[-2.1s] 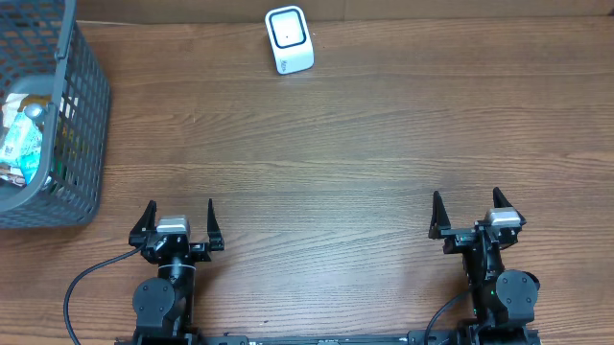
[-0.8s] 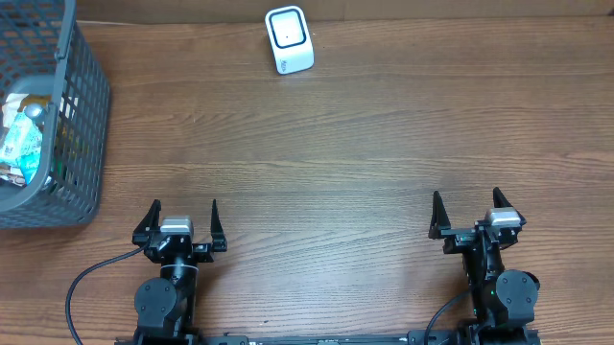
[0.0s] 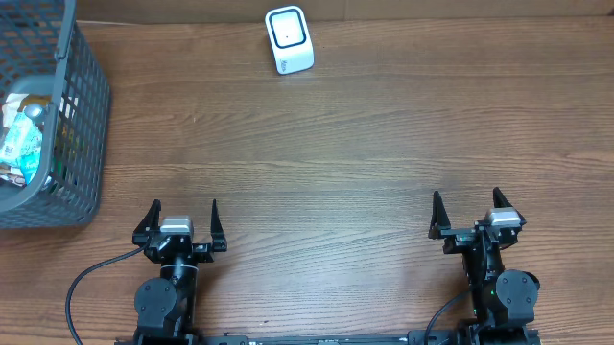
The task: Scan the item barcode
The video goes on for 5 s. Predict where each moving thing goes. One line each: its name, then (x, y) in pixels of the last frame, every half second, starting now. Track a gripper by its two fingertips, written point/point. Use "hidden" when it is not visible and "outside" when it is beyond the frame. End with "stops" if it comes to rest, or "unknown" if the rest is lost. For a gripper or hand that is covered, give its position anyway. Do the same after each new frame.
robot's left gripper: (160, 201)/(212, 201) (159, 201)/(212, 201) (159, 201)/(212, 201) (160, 201)/(212, 201) (160, 201)/(212, 201) (159, 201)/(212, 201) (159, 201)/(212, 201) (162, 189)/(219, 196) (64, 223)/(166, 248) (65, 85)/(163, 109) (99, 26)/(178, 37)

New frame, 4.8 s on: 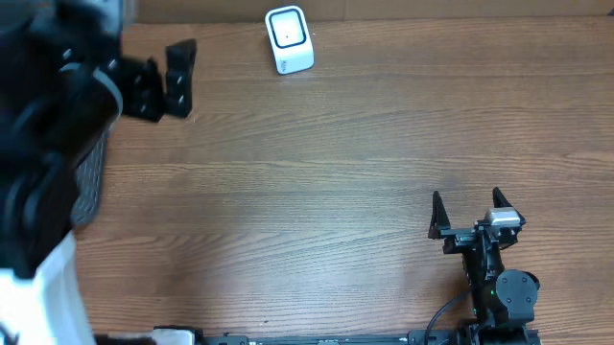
yellow bottle with silver cap: hidden hidden (46, 125) (46, 125) (46, 125) (46, 125) (42, 122) (21, 107) (11, 69) (79, 54) (222, 107)
robot's left gripper: (114, 30)/(193, 46) (35, 32)/(118, 31) outside/(3, 61) outside/(3, 84) outside/(32, 99) (21, 133)/(59, 107) (40, 132)/(63, 115) (38, 126)/(53, 116) outside (59, 50)/(83, 43) (209, 93)/(230, 94)

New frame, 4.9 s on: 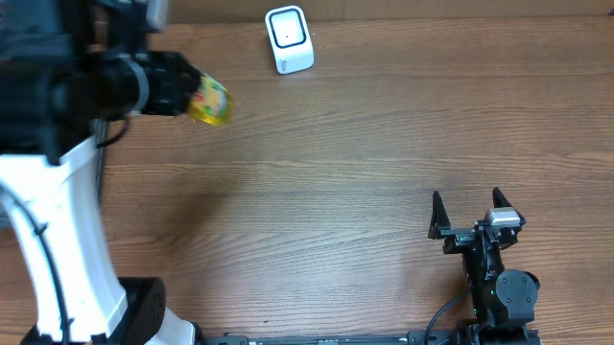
yellow bottle with silver cap: (201, 98) (303, 142) (359, 163) hidden hidden hidden hidden hidden (362, 180) stops
robot's left gripper: (185, 83)/(207, 84) (296, 118)/(315, 123) (349, 146)/(367, 149) (349, 167)/(366, 170) (336, 166)/(376, 172) (339, 166)/(374, 174) (350, 174)/(375, 180) (350, 176)/(375, 179) (338, 173)/(386, 180) (319, 116)/(374, 122) (196, 95)/(257, 81)

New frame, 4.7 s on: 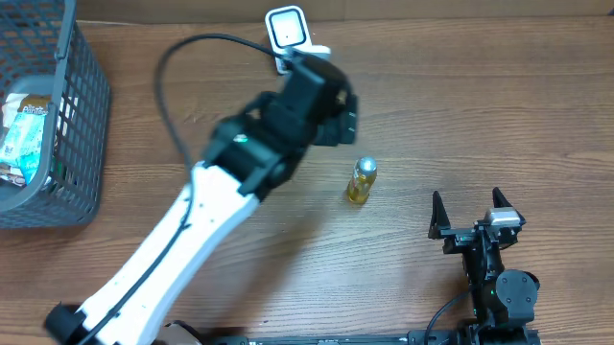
white jar with green lid: (58, 173) hidden hidden hidden (58, 173) (58, 173) hidden hidden (23, 158) hidden (82, 54)
small teal tissue pack: (31, 166) hidden hidden hidden (31, 166) (31, 166) hidden hidden hidden hidden (40, 43)
robot's left gripper: (283, 103)/(340, 104) (133, 113)/(195, 89) (35, 157)/(90, 113) outside outside/(2, 122) outside/(35, 145) (33, 199)/(70, 168) (45, 196)/(70, 175) (15, 173)/(41, 153) outside outside/(17, 58)

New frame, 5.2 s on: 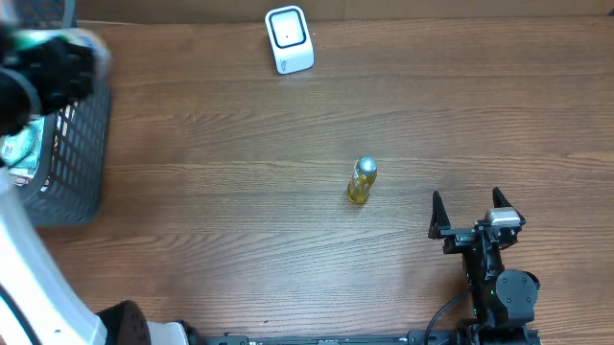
white jar with green lid: (82, 54) hidden hidden hidden hidden (302, 179) (302, 179) (302, 179) (303, 179) (308, 180) (309, 181)
small teal tissue pack: (40, 43) hidden hidden hidden hidden hidden hidden (295, 174) hidden hidden (305, 167)
robot's left gripper: (60, 75)/(95, 60) (223, 95)/(259, 98) (294, 151)/(325, 157) (290, 177)/(320, 182) (286, 184)/(313, 188) (281, 179)/(322, 185) (283, 171)/(327, 178) (277, 161)/(321, 172) (279, 172)/(318, 184) (288, 181)/(315, 189) (290, 179)/(308, 184)

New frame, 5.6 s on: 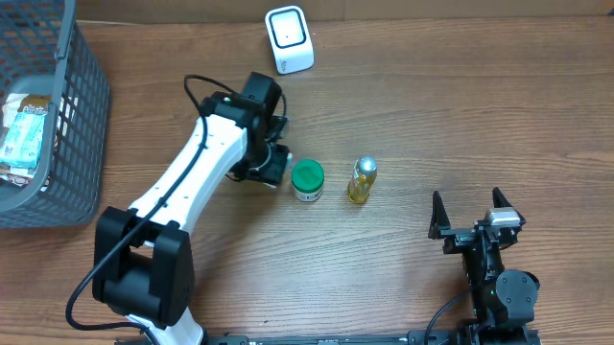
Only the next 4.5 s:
small teal tissue pack: (279, 170) hidden hidden (247, 185) (247, 185) (247, 185) (247, 185) (244, 184) (224, 176) (227, 171)
robot's left gripper: (257, 175)/(276, 178) (237, 172)/(255, 173) (228, 192)/(264, 192) (217, 173)/(247, 168) (227, 188)/(244, 186) (228, 185)/(242, 183) (232, 188)/(243, 186) (238, 189)/(238, 189) (219, 170)/(219, 170) (226, 169)/(227, 169)

